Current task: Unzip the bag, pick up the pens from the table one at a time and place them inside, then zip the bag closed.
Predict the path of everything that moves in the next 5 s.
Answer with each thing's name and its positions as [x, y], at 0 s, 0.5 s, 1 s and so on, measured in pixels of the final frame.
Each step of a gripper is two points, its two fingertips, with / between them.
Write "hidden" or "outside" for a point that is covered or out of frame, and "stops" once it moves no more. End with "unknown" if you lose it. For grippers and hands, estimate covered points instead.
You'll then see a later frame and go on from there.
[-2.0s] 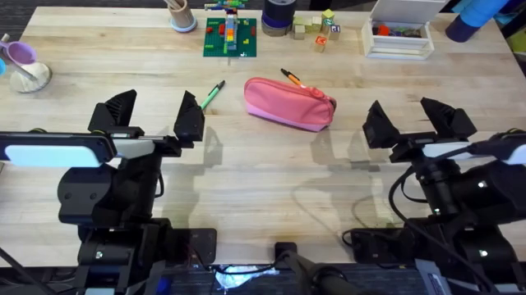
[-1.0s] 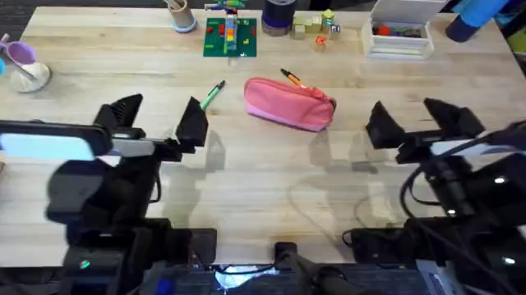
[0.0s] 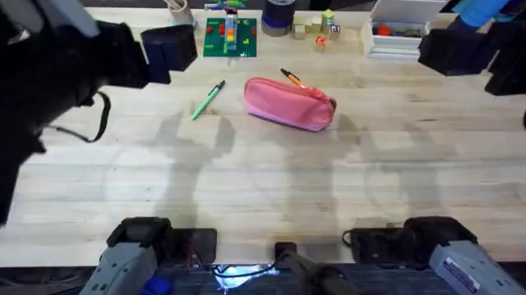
robot's left gripper: [121, 27]/[180, 30] [154, 32]/[204, 45] [197, 21]/[225, 73] [203, 18]/[226, 72] [217, 34]/[235, 82] [236, 45]/[246, 87] [254, 62]/[261, 100] [256, 72]/[261, 103] [262, 88]/[262, 88] stops
robot's right gripper: [429, 38]/[491, 35] [428, 39]/[489, 37] [428, 39]/[489, 37] [428, 39]/[489, 37] [428, 39]/[489, 37] [419, 62]/[476, 60] [418, 65]/[475, 63] [418, 65]/[475, 63] [418, 65]/[475, 63] [409, 65]/[462, 62] [381, 64]/[423, 61]

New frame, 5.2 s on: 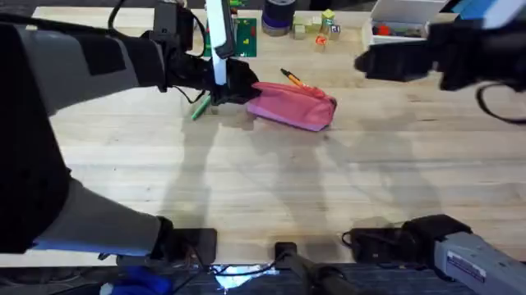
robot's right gripper: [359, 60]/[399, 54] [321, 77]/[356, 61] [322, 80]/[357, 65] [314, 84]/[347, 69] [300, 90]/[329, 77] [296, 97]/[322, 86] [299, 95]/[319, 87] [306, 86]/[317, 82] [306, 91]/[320, 86] [309, 91]/[318, 87] [314, 89]/[314, 89]

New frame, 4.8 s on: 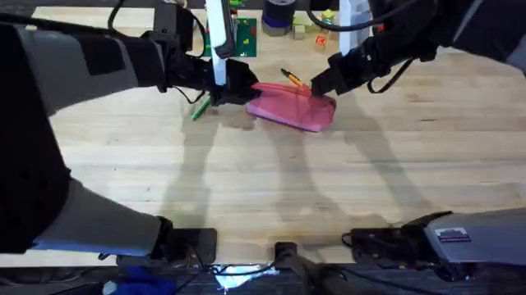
robot's right gripper: [314, 91]/[315, 91] [313, 84]/[314, 84] [284, 61]/[284, 61] [260, 63]/[260, 63] [291, 48]/[291, 48] [327, 31]/[327, 31] [307, 64]/[355, 51] [314, 74]/[361, 86] [313, 74]/[358, 88] [298, 88]/[342, 100] [289, 91]/[330, 100]

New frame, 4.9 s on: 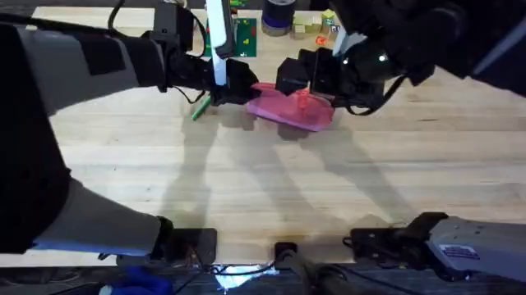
robot's right gripper: [290, 90]/[332, 100] [283, 94]/[323, 103] [280, 93]/[319, 102] [281, 94]/[315, 100] [291, 95]/[309, 98] [295, 95]/[306, 98] [301, 96]/[301, 96] [301, 97]/[301, 97] [294, 95]/[294, 95] [281, 84]/[281, 84] [262, 78]/[262, 78]

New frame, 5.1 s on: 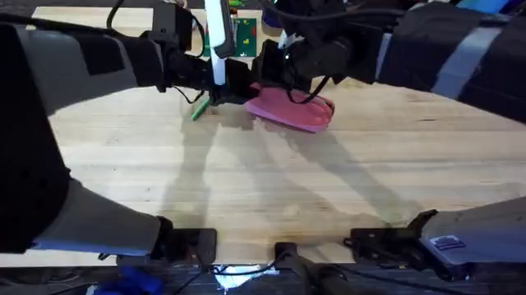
robot's left gripper: [261, 88]/[261, 88] [259, 88]/[259, 88] [256, 87]/[256, 87] [258, 87]/[258, 87] [258, 72]/[263, 104] [253, 67]/[260, 102] [231, 56]/[245, 94] [223, 64]/[242, 113] stops
robot's right gripper: [260, 79]/[260, 79] [243, 78]/[243, 78] [234, 75]/[260, 75] [247, 74]/[285, 69] [269, 90]/[306, 74] [278, 85]/[316, 61] [296, 64]/[332, 28] [306, 62]/[338, 25] [311, 69]/[338, 34] [311, 67]/[311, 67] [299, 68]/[299, 68]

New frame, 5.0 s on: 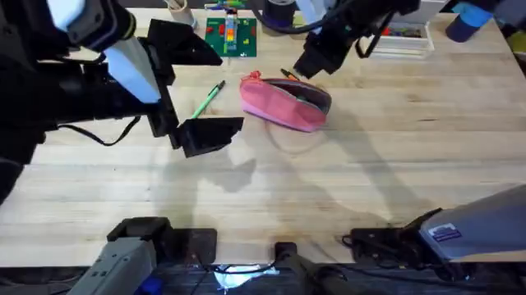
robot's left gripper: [222, 64]/[241, 116] [222, 64]/[241, 116] [222, 64]/[241, 116] [222, 64]/[241, 116] [222, 64]/[241, 116] [222, 64]/[241, 116] [207, 65]/[230, 113] [162, 61]/[199, 93] [168, 71]/[200, 95] [189, 88]/[215, 110] [193, 96]/[217, 116]
robot's right gripper: [299, 68]/[299, 68] [291, 80]/[292, 80] [284, 92]/[285, 92] [283, 98]/[285, 93] [277, 111]/[289, 84] [280, 101]/[296, 72] [298, 82]/[324, 52] [302, 87]/[330, 58] stops

